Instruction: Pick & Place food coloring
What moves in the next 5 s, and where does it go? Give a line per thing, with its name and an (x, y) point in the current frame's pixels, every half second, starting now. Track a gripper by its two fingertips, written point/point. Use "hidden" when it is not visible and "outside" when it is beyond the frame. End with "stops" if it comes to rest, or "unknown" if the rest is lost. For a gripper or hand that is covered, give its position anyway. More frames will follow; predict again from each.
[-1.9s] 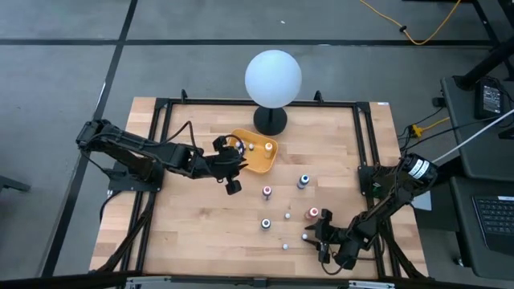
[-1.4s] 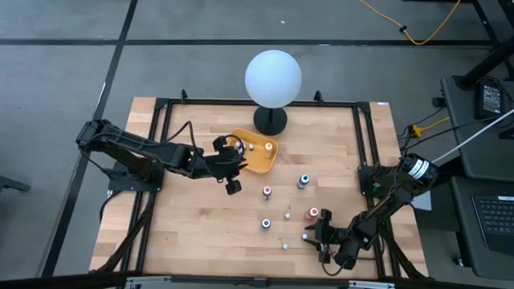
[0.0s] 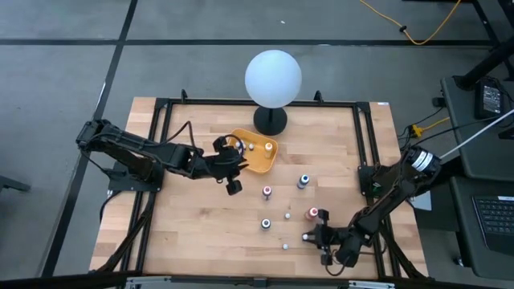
small white-capped food coloring bottle: (305, 238) (306, 216) (308, 194) (293, 166) (290, 157) (289, 155) (289, 155) (288, 154) (288, 154) (277, 149) (269, 144)
robot's left gripper: (247, 161)/(248, 165) (248, 168)/(249, 172) (254, 167)/(255, 173) (267, 146)/(267, 156) (284, 152)/(283, 161) (288, 150)/(287, 158) (288, 150)/(287, 158) (287, 149)/(287, 158) (287, 151)/(287, 154) (288, 149)/(288, 152) (266, 148)/(266, 151)
robot's right gripper: (303, 240)/(303, 236) (318, 237)/(317, 233) (305, 196)/(304, 191) (291, 170)/(291, 166) (287, 160)/(287, 156) (286, 159)/(287, 155) (285, 158)/(286, 154) (284, 157)/(284, 153) (283, 157)/(284, 153) (284, 159)/(285, 150) (305, 147)/(307, 135)

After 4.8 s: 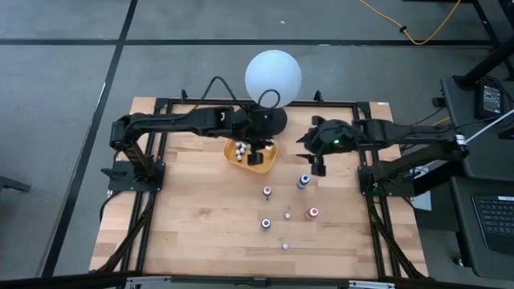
small white-capped food coloring bottle: (269, 144) hidden hidden hidden hidden hidden hidden hidden (248, 153) stops
robot's left gripper: (272, 141)/(273, 144) (263, 150)/(263, 152) (251, 150)/(252, 152) (252, 151)/(253, 153) (252, 150)/(253, 152) (251, 152)/(253, 155) (251, 151)/(252, 153) (249, 149)/(251, 154) (245, 142)/(247, 147) (234, 140)/(237, 145) (234, 144)/(236, 150)
robot's right gripper: (296, 154)/(297, 142) (315, 144)/(317, 134) (319, 138)/(322, 128) (319, 136)/(322, 126) (319, 136)/(322, 126) (319, 137)/(322, 126) (319, 137)/(321, 127) (319, 137)/(321, 127) (321, 148)/(321, 137) (317, 185)/(314, 175) (307, 244)/(303, 233)

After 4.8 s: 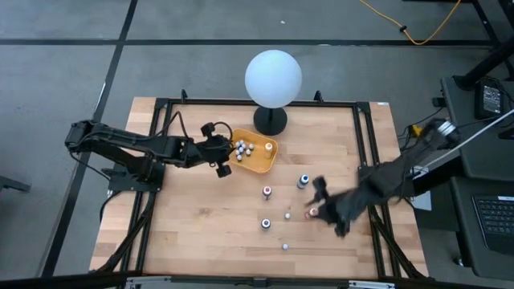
small white-capped food coloring bottle: (285, 246) (285, 246) (285, 246) (285, 246) hidden hidden (285, 246) (285, 246) (287, 246) (290, 222) (279, 183)
robot's left gripper: (233, 142)/(236, 148) (234, 146)/(236, 152) (235, 152)/(238, 158) (233, 157)/(236, 163) (233, 158)/(236, 164) (233, 158)/(236, 164) (233, 158)/(236, 164) (233, 158)/(236, 164) (234, 159)/(236, 165) (239, 168)/(241, 174) (247, 160)/(248, 167)
robot's right gripper: (309, 218)/(305, 208) (304, 258)/(299, 247) (295, 256)/(293, 246) (287, 253)/(285, 240) (283, 251)/(282, 242) (284, 251)/(283, 246) (288, 255)/(286, 244) (287, 253)/(286, 245) (288, 252)/(287, 247) (288, 227)/(288, 222) (274, 184)/(274, 180)

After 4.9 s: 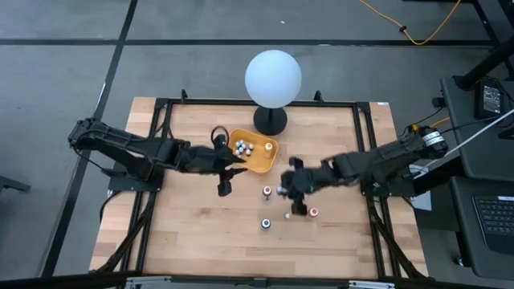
small white-capped food coloring bottle: (281, 190) (269, 162) (262, 159) (261, 158) (261, 157) (261, 156) (260, 155) (255, 154) (250, 152) (247, 151) hidden
robot's left gripper: (246, 163)/(247, 169) (248, 150)/(248, 161) (253, 149)/(253, 159) (262, 153)/(263, 161) (263, 153)/(263, 157) (263, 153)/(264, 156) (261, 153)/(262, 156) (254, 149)/(255, 152) (252, 154)/(253, 157) (251, 150)/(252, 152) (261, 149)/(262, 151)
robot's right gripper: (278, 194)/(278, 189) (267, 163)/(268, 159) (259, 162)/(259, 157) (259, 160)/(259, 156) (259, 160)/(259, 155) (259, 158)/(259, 153) (259, 159)/(260, 149) (280, 156)/(282, 145) (301, 152)/(303, 142) (305, 147)/(307, 137) (305, 148)/(306, 137)

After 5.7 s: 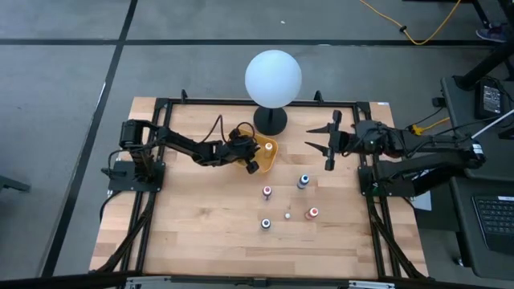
robot's left gripper: (259, 145)/(260, 148) (261, 145)/(262, 148) (260, 146)/(261, 149) (261, 144)/(262, 146) (261, 145)/(263, 148) (263, 146)/(265, 149) (262, 147)/(264, 149) (262, 146)/(264, 150) (261, 141)/(263, 146) (250, 130)/(252, 136) (232, 149)/(233, 155)
robot's right gripper: (305, 142)/(306, 132) (305, 140)/(307, 130) (305, 140)/(306, 130) (304, 141)/(306, 131) (305, 141)/(306, 131) (304, 142)/(306, 132) (304, 143)/(306, 132) (304, 143)/(306, 132) (304, 143)/(306, 133) (306, 144)/(307, 134) (311, 169)/(311, 159)

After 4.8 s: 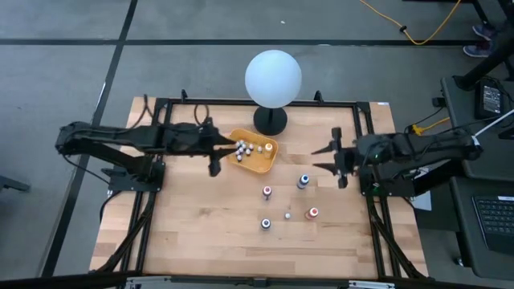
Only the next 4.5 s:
robot's left gripper: (237, 143)/(238, 149) (231, 154)/(232, 160) (233, 157)/(233, 163) (238, 157)/(238, 162) (239, 156)/(239, 161) (239, 156)/(239, 162) (238, 156)/(239, 161) (238, 157)/(239, 162) (230, 177)/(229, 182) (227, 180)/(226, 185)
robot's right gripper: (313, 164)/(311, 154) (306, 193)/(305, 183) (300, 231)/(298, 221) (296, 238)/(297, 229) (294, 234)/(295, 223) (299, 247)/(297, 236) (310, 267)/(310, 257) (291, 263)/(295, 255) (276, 242)/(282, 234) (283, 244)/(289, 236)

